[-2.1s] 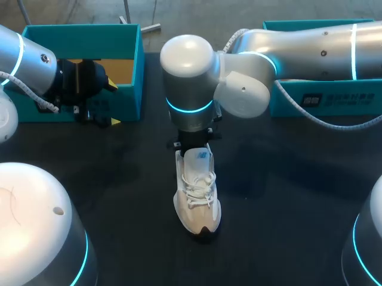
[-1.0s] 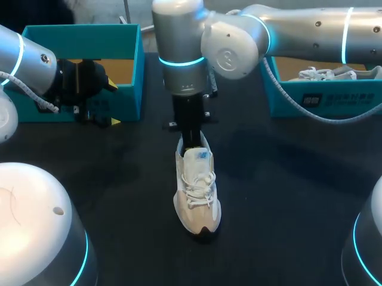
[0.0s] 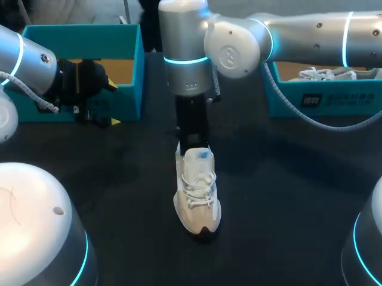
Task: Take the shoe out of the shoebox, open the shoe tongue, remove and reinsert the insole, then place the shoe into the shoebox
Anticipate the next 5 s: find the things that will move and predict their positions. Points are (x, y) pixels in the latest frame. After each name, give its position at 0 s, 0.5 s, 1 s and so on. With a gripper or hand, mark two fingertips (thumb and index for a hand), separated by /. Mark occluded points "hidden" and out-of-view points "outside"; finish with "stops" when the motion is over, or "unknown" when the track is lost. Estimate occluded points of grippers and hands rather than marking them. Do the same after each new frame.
robot's right gripper: (191, 164)/(200, 163) (184, 165)/(215, 160) (180, 165)/(211, 160) (181, 155)/(212, 151) (183, 149)/(211, 146) (189, 155)/(206, 153) (187, 160)/(201, 159) (182, 160)/(195, 159) (182, 162)/(194, 161) (192, 167)/(201, 166) (196, 169)/(205, 169)

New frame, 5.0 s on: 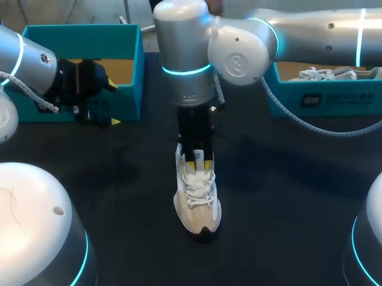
human hand on the left: outside outside outside (79, 10)/(77, 17) (59, 23)/(53, 27) (56, 23)/(50, 27) (53, 24)/(47, 28) (51, 24)/(44, 28) (50, 23)/(43, 27) (47, 23)/(40, 27) (36, 25)/(29, 31)
human hand on the right: outside outside outside outside outside outside outside (140, 29)/(145, 37) (141, 26)/(146, 33) (140, 19)/(144, 24) (129, 16)/(130, 22)
robot's right gripper: (196, 169)/(205, 169) (196, 163)/(205, 163) (197, 158)/(208, 156) (197, 156)/(209, 153) (195, 144)/(206, 135) (189, 151)/(206, 127) (197, 145)/(205, 118) (193, 143)/(198, 116) (192, 143)/(196, 116) (192, 144)/(194, 119) (194, 146)/(196, 122)

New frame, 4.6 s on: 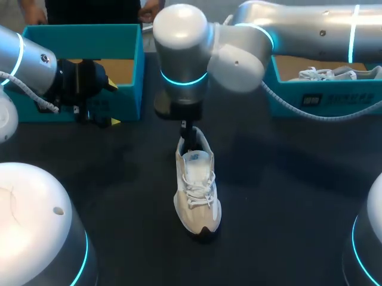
white and beige sneaker: (197, 182) (197, 182) (197, 182) (192, 179) (191, 168) (201, 145) (209, 133) (212, 129) (213, 128) (240, 114) (278, 91)
human hand on the left: (46, 23)/(39, 27) (33, 25)/(26, 32) (23, 31)/(17, 36) outside (8, 26)/(4, 30) (8, 26)/(4, 30) (13, 25)/(6, 29) (20, 26)/(10, 29) (21, 27)/(12, 30) stops
human hand on the right: (139, 16)/(143, 21) (127, 16)/(127, 22) (119, 14)/(124, 21) (117, 11)/(119, 17) (116, 10)/(118, 17) (116, 9)/(118, 15) (117, 10)/(118, 15) (117, 13)/(118, 19) (117, 15)/(119, 21) (116, 12)/(118, 17) (114, 11)/(116, 17)
robot's right gripper: (192, 146)/(194, 120) (195, 147)/(196, 123) (193, 147)/(195, 128) (193, 141)/(194, 137) (192, 126)/(192, 122) (197, 100)/(197, 95) (201, 81)/(201, 76) (203, 82)/(202, 77) (203, 82)/(202, 77) (226, 73)/(225, 68) (267, 51)/(266, 47)

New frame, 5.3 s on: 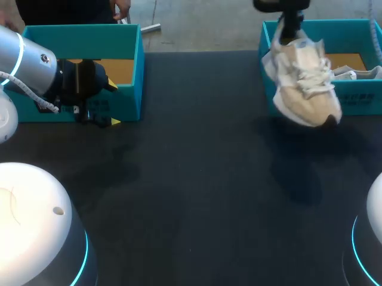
white and beige sneaker: (301, 75) (320, 61) (324, 59) (343, 52) (356, 40) (359, 30) (347, 23) (336, 17) (332, 14) (332, 9) (333, 10)
human hand on the left: (17, 29)/(9, 32) (15, 29)/(7, 32) (24, 25)/(17, 31) (25, 23)/(16, 31) (27, 24)/(16, 31) (28, 24)/(17, 32) (29, 24)/(18, 32) (25, 22)/(13, 30) (28, 24)/(17, 32) (25, 27)/(17, 32) (24, 28)/(17, 32)
human hand on the right: (113, 12)/(115, 18) (114, 9)/(117, 16) (115, 6)/(118, 12) (116, 5)/(118, 11) (116, 8)/(119, 14) (116, 10)/(120, 16) (116, 11)/(121, 17) (116, 10)/(121, 16) (116, 10)/(120, 17) (127, 5)/(129, 10) (134, 2)/(135, 7)
robot's right gripper: (287, 42)/(286, 38) (307, 30)/(306, 26) (307, 30)/(306, 27) (323, 25)/(322, 21) (344, 12)/(344, 8) (356, 4)/(356, 1) outside (374, 2)/(378, 0) (376, 2)/(381, 0) (380, 2)/outside outside

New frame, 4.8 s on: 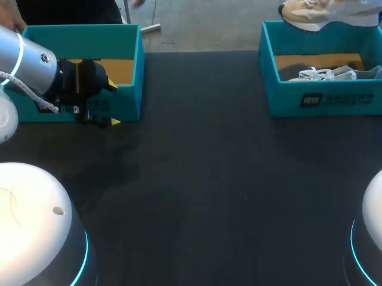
white and beige sneaker: (332, 6) (334, 15) (335, 26) (334, 36) (334, 42) (333, 46) (333, 48) (333, 48) (334, 44) (334, 40) (334, 38)
human hand on the left: (24, 28)/(16, 32) (24, 27)/(17, 32) (28, 24)/(21, 32) (27, 24)/(20, 32) (18, 27)/(9, 29) (19, 30)/(11, 31) (22, 29)/(14, 32) (25, 27)/(18, 32) stops
human hand on the right: (134, 2)/(135, 7) outside outside (148, 4)/(150, 9) (125, 8)/(131, 15) (122, 13)/(129, 16) (126, 15)/(131, 18) (135, 15)/(137, 20) (136, 17)/(139, 23) (137, 19)/(141, 26) (137, 18)/(141, 26)
robot's right gripper: outside outside outside outside outside (381, 47)/outside (379, 51)/outside (381, 48)/outside outside outside (381, 33)/outside

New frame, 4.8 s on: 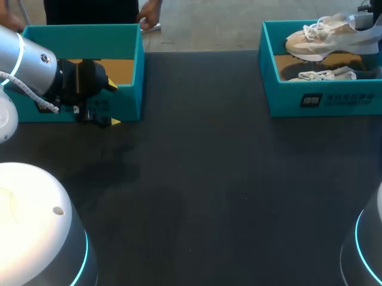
white and beige sneaker: (335, 38) (333, 38) (332, 39) (329, 42) (327, 46) (325, 49) (323, 52) stops
robot's right gripper: outside (380, 34)/outside (377, 36)/(381, 35) (373, 38)/(378, 37) (370, 42)/(375, 41) (367, 47)/(372, 47) (364, 52)/(368, 51) (361, 53)/(371, 52) (360, 49)/(371, 48) (363, 41)/(376, 39) (361, 35)/(374, 33)

